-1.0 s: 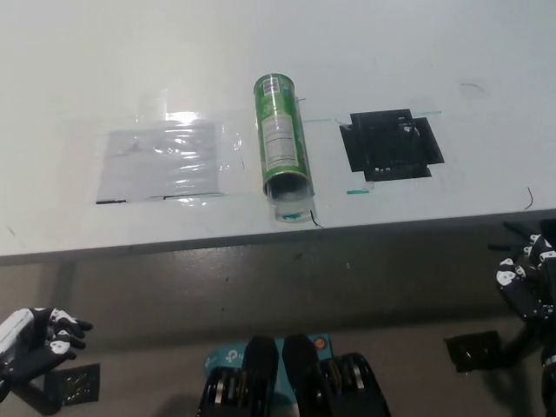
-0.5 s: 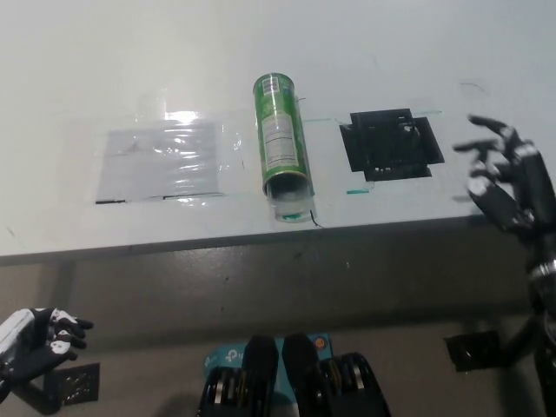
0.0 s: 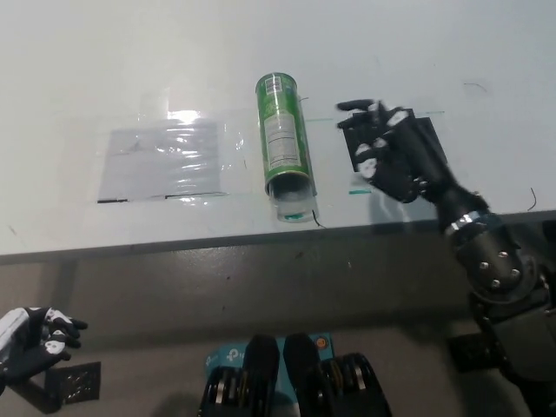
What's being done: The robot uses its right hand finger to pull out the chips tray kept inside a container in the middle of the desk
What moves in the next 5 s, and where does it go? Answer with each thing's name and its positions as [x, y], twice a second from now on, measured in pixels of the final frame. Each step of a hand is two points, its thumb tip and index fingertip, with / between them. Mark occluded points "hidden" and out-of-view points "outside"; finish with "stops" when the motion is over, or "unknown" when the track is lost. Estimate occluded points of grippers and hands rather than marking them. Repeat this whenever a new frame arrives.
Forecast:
clear plastic chips tray: [285, 160] [285, 160] [285, 160] [284, 156] [285, 178] [287, 197] [288, 203] [290, 207] stops
left robot hand: [70, 357]/[88, 326] [60, 354]/[79, 325] [58, 341]/[77, 310] [53, 333]/[73, 303] [55, 330]/[76, 301] [56, 330]/[76, 300] [54, 338]/[75, 309] [53, 347]/[74, 319] [53, 357]/[75, 327] [56, 360]/[77, 331] [62, 365]/[82, 335]
right robot hand: [361, 147]/[336, 106] [314, 170]/[288, 145] [309, 195]/[281, 177] [308, 207]/[281, 187] [305, 247]/[279, 223] [306, 276]/[279, 250] [305, 276]/[285, 239] [355, 271]/[333, 223] [443, 273]/[427, 220] [493, 272]/[494, 225] [506, 270]/[499, 241]

